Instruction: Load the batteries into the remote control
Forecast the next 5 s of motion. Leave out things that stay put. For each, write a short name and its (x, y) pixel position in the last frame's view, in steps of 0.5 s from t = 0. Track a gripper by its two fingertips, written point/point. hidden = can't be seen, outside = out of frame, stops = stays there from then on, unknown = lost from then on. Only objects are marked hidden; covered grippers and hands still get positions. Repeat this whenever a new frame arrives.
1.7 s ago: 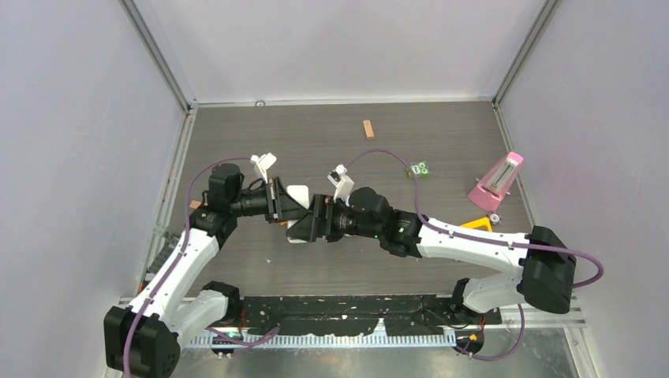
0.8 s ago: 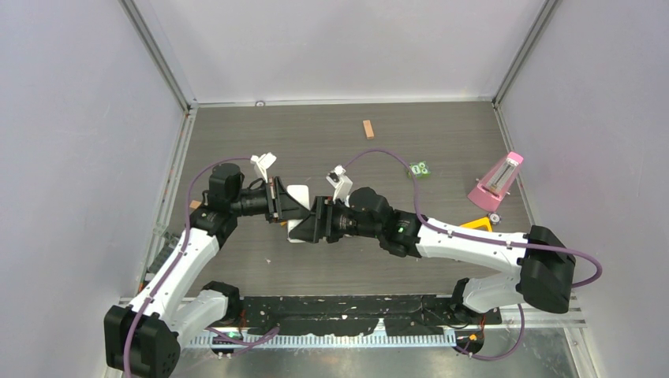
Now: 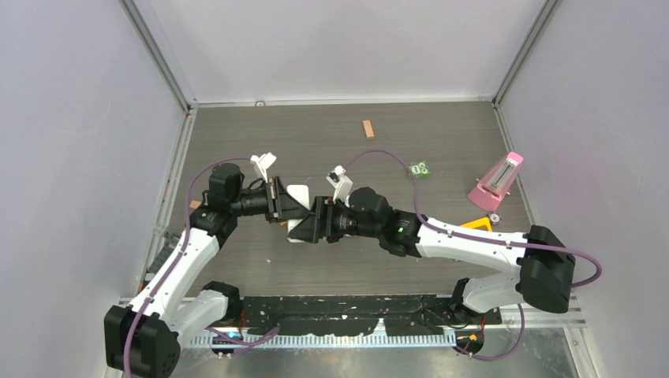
white remote with open battery compartment: (298, 214) (295, 208) (290, 204) (289, 203) (290, 205) (291, 209) (258, 198) (236, 204) (230, 208) (228, 211) (245, 211)
robot's left gripper: (310, 214)/(312, 213) (308, 207)/(310, 206) (304, 201)/(305, 201) (303, 199)/(303, 199) (300, 194)/(301, 193) (298, 194)/(299, 194) (261, 181)/(265, 180) (234, 190)/(239, 188) (229, 193)/(234, 191) (226, 196)/(231, 194) (241, 199)/(245, 197)
robot's right gripper: (290, 234)/(304, 233) (297, 231)/(310, 226) (297, 228)/(300, 223) (298, 223)/(299, 222) (301, 222)/(302, 220) (299, 226)/(303, 223) (308, 214)/(320, 210) (286, 226)/(298, 226) (292, 233)/(300, 233) (297, 230)/(301, 231) (320, 230)/(322, 230)

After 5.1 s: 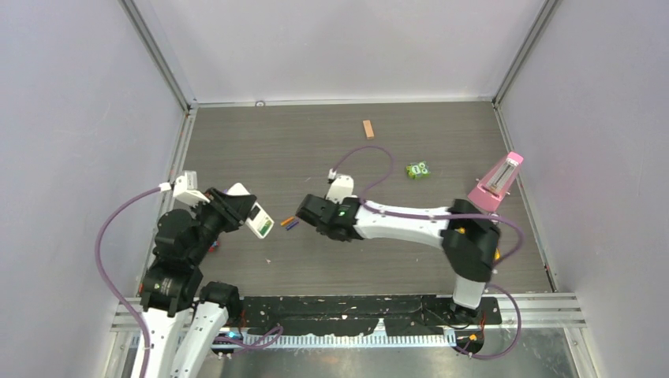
white remote with open battery compartment: (250, 211) (272, 198) (277, 189) (274, 188) (272, 188) (274, 187) (276, 186) (278, 187) (279, 188) (278, 188) (275, 193)
small dark battery: hidden hidden (318, 180) (301, 182) (293, 180) hidden hidden hidden hidden hidden (290, 201)
robot's left gripper: (250, 196)/(254, 195) (275, 186)/(276, 184) (274, 175)/(273, 173) (270, 174)/(268, 172) (268, 174)/(265, 173) (272, 173)/(269, 171) (272, 172)/(269, 170) (274, 172)/(270, 170) (274, 173)/(271, 171) (275, 173)/(271, 171) (272, 178)/(268, 176)
robot's right gripper: (327, 223)/(329, 223) (349, 185)/(350, 185) (329, 179)/(330, 179) (302, 180)/(303, 180) (293, 174)/(295, 174) (287, 183)/(288, 182) (286, 184)/(289, 183) (290, 184)/(294, 183) (287, 187)/(294, 185) (287, 187)/(304, 184) (292, 191)/(322, 182)

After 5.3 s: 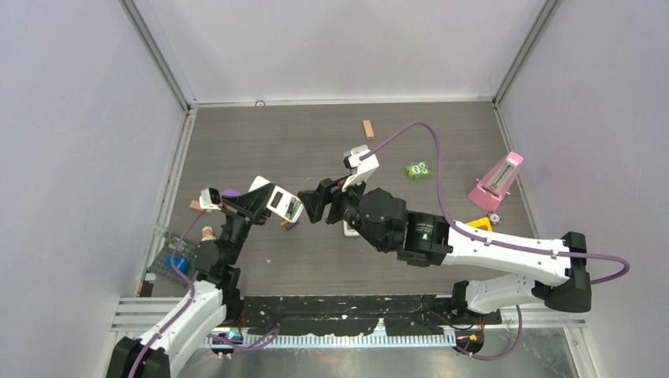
white remote with open battery compartment: (276, 199) (280, 204) (283, 205) (284, 201) hidden hidden hidden hidden (306, 198) stops
robot's left gripper: (274, 184)/(271, 182) (282, 189)/(280, 188) (284, 190)/(282, 188) (285, 187)/(283, 185) (293, 183)/(291, 180) (298, 182)/(296, 179) (300, 181)/(298, 178) stops
robot's right gripper: (300, 193)/(322, 184) (297, 202)/(307, 196) (300, 207)/(302, 206) (292, 202)/(316, 186) (287, 217)/(309, 188) (293, 222)/(313, 190) (296, 222)/(313, 192) (301, 216)/(317, 188) (303, 214)/(315, 193) (304, 212)/(312, 197) (300, 213)/(314, 190)

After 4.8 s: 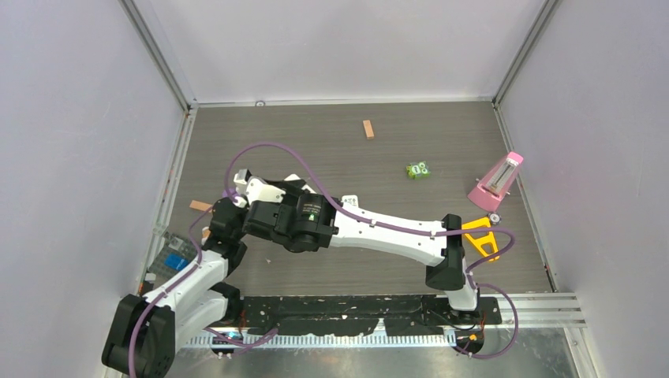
robot's right gripper: (303, 213)/(312, 196) (301, 212)/(316, 188) (304, 212)/(317, 192) (306, 212)/(316, 196) (307, 217)/(316, 201) (309, 231)/(318, 206) (301, 234)/(314, 202) (307, 221)/(329, 189) (325, 206)/(352, 199) (314, 213)/(333, 204) (310, 215)/(323, 209)

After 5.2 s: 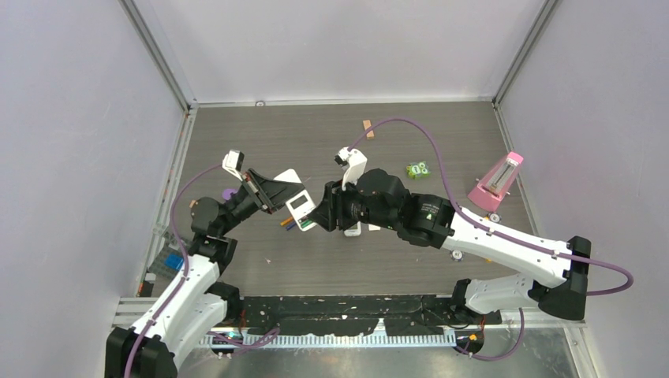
white remote with open battery compartment: (297, 199) (297, 199) (297, 199) (296, 199) (296, 198) (293, 198) (293, 203) (300, 215) (298, 212) (289, 204) (285, 202)
small dark battery: (305, 218) (304, 218) hidden hidden hidden (301, 220) (303, 224) (315, 232) (312, 226) (303, 213) (299, 211)
robot's left gripper: (303, 185)/(302, 184) (302, 184)/(302, 183) (302, 184)/(302, 183) (302, 184)/(301, 183) (303, 183)/(302, 181) (301, 183)/(300, 182) (301, 193)/(298, 191) (301, 208)/(300, 208) (299, 204)/(299, 203) (286, 200)/(287, 198) (281, 198)/(282, 195)
robot's right gripper: (311, 215)/(321, 210) (313, 213)/(317, 211) (307, 215)/(327, 205) (300, 221)/(314, 215) (298, 219)/(316, 214) (292, 213)/(300, 212) (291, 214)/(293, 214) (302, 229)/(303, 229) (315, 215)/(324, 212) (364, 207)/(380, 187) (374, 223)/(379, 201)

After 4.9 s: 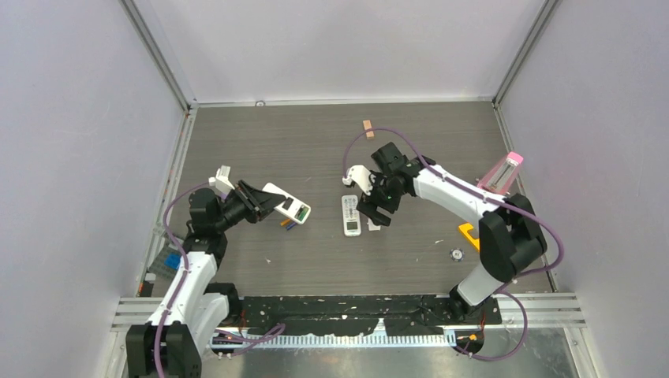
white battery cover: (374, 222) (374, 222) (373, 221) (372, 220) (371, 219) hidden hidden hidden hidden (408, 198) (408, 198)
robot's right gripper: (375, 224)/(382, 202) (375, 230)/(379, 209) (378, 231)/(381, 213) (374, 226)/(376, 216) (373, 222)/(376, 205) (375, 226)/(373, 209) (373, 225)/(370, 209) (373, 224)/(369, 210) (371, 233)/(371, 225) (373, 208)/(381, 200) (402, 188)/(430, 181)

